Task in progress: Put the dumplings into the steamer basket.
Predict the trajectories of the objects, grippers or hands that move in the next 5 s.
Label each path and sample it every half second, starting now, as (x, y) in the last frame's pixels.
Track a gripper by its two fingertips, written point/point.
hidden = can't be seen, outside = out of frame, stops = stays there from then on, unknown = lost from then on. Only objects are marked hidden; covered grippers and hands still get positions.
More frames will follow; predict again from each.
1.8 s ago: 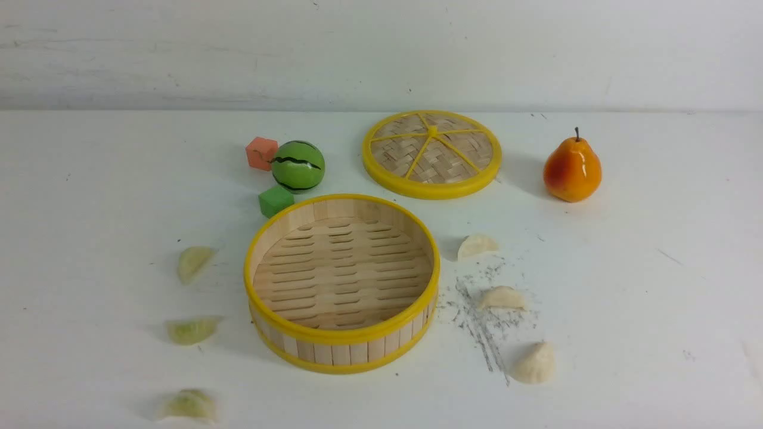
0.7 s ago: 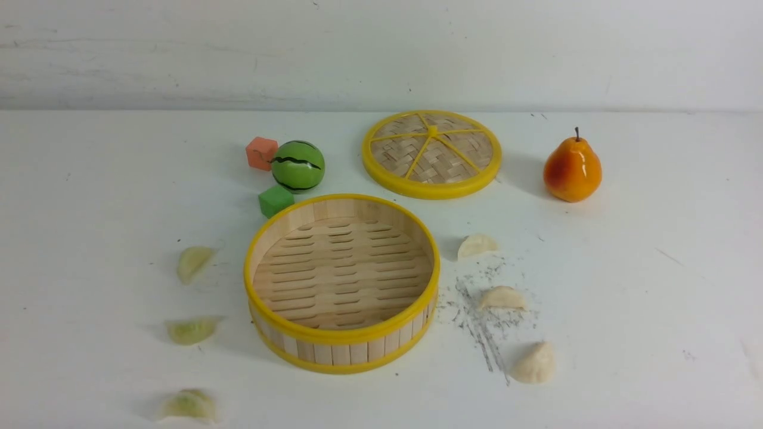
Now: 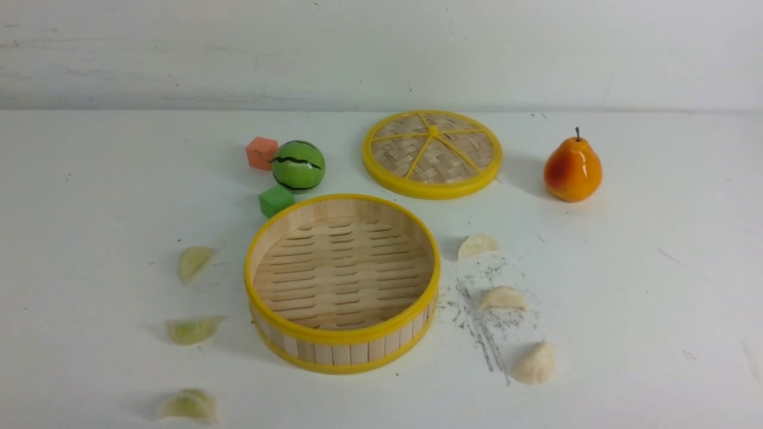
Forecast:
pale green dumpling: (188, 405) (188, 405) (188, 405) (188, 405) (188, 405) (188, 405) (238, 403) (308, 223) (314, 236) (319, 250) (321, 253)
robot's left gripper: outside outside outside (154, 362)/(154, 362) (169, 390)/(172, 390) (173, 373)/(200, 403) (218, 408)/(229, 417) (293, 241)/(307, 240) (297, 247)/(310, 245) (282, 235)/(315, 233) (163, 232)/(199, 233)
robot's right gripper: outside outside outside (749, 405)/(750, 405) outside outside outside outside stops

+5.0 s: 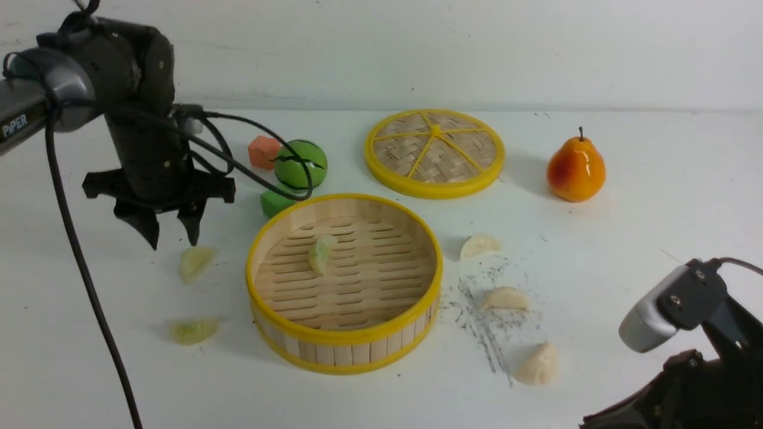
pale green dumpling: (194, 262) (191, 262) (219, 212) (346, 251) (349, 253) stops
pale green dumpling: (193, 330) (193, 330) (193, 330) (193, 330) (193, 330) (193, 331) (192, 331) (207, 325) (280, 296) (353, 267) (398, 248)
robot's left gripper: (163, 232)/(199, 233) (187, 260)/(209, 265) (216, 217)/(237, 217) (338, 250)/(359, 251) (334, 246)/(366, 246) (186, 216)/(216, 226) (198, 310)/(218, 326) (196, 320)/(215, 337) (197, 315)/(213, 319) (354, 198)/(368, 194) (398, 227)/(413, 224)

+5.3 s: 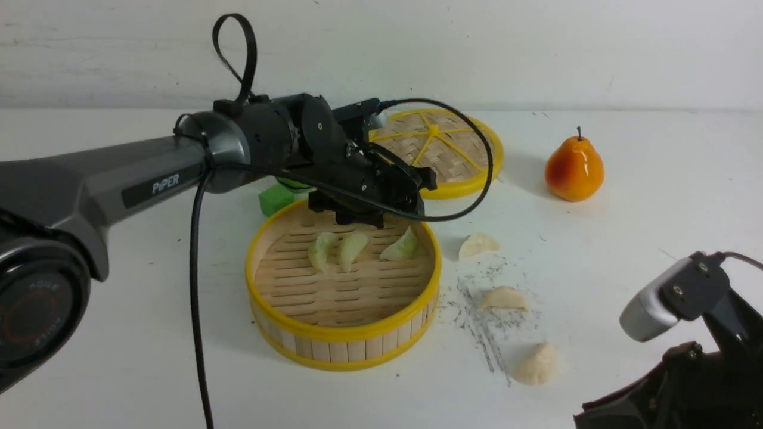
white dumpling: (535, 365) (535, 365) (535, 365) (530, 378) (527, 398) (489, 387) (407, 343) (325, 299) (310, 302) stops
robot's left gripper: (388, 217)/(426, 210) (251, 37)/(256, 38) outside outside outside outside outside stops
robot's right gripper: (580, 428)/(588, 420) (580, 394)/(614, 384) (518, 324)/(556, 330) (503, 357)/(520, 358) (498, 362)/(545, 358) (510, 384)/(537, 379) (344, 240)/(371, 233) (305, 289)/(336, 282) (467, 198)/(509, 182) (499, 296)/(521, 269) (498, 315)/(509, 303)

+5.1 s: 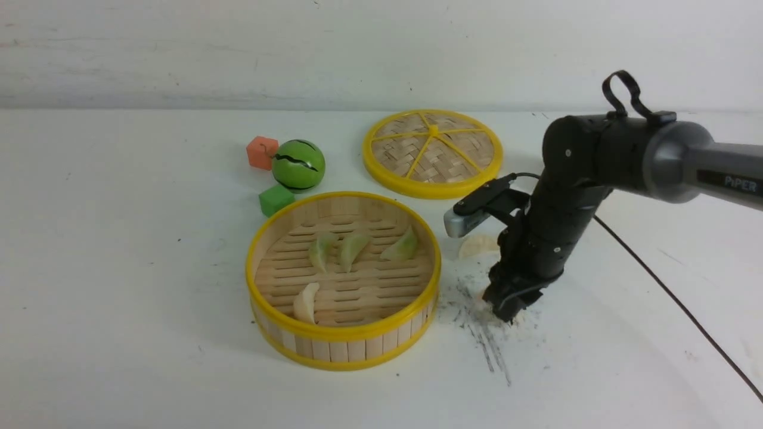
white dumpling: (502, 303) (430, 261) (343, 306) (324, 311) stops
white dumpling: (478, 247) (478, 247) (478, 247) (478, 247) (486, 234) hidden (483, 223) (480, 224) (491, 260) (500, 279) (507, 287)
robot's right gripper: (500, 313)/(512, 301) (380, 253)/(400, 246) (333, 304)/(365, 300) (437, 175)/(481, 177) (457, 228)/(493, 235) (470, 244)/(477, 245) (502, 219)/(504, 219) (455, 194)/(497, 196) (479, 249)/(506, 242) (475, 263)/(511, 248) (495, 267)/(534, 259)

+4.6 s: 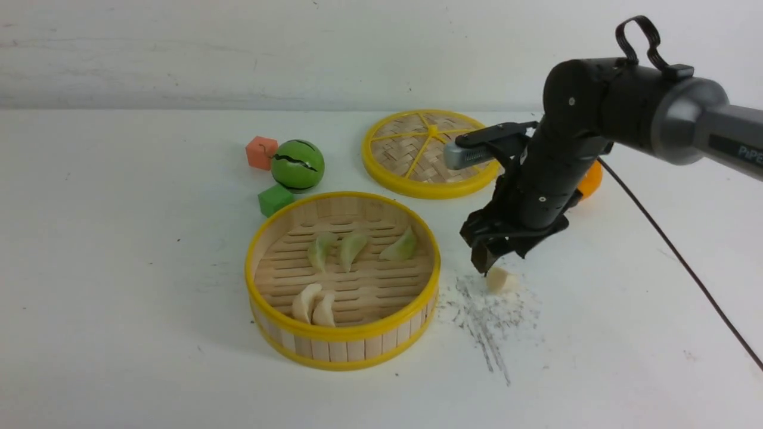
white dumpling: (502, 281) (508, 288) (462, 268) (396, 277) (373, 286) stops
robot's right gripper: (479, 264)/(515, 249) (492, 282)/(527, 275) (490, 275)/(514, 272) (362, 273)/(387, 268) (352, 283)/(396, 274) (546, 92)/(554, 88) (680, 291)/(681, 290) (721, 415)/(722, 413) outside outside outside

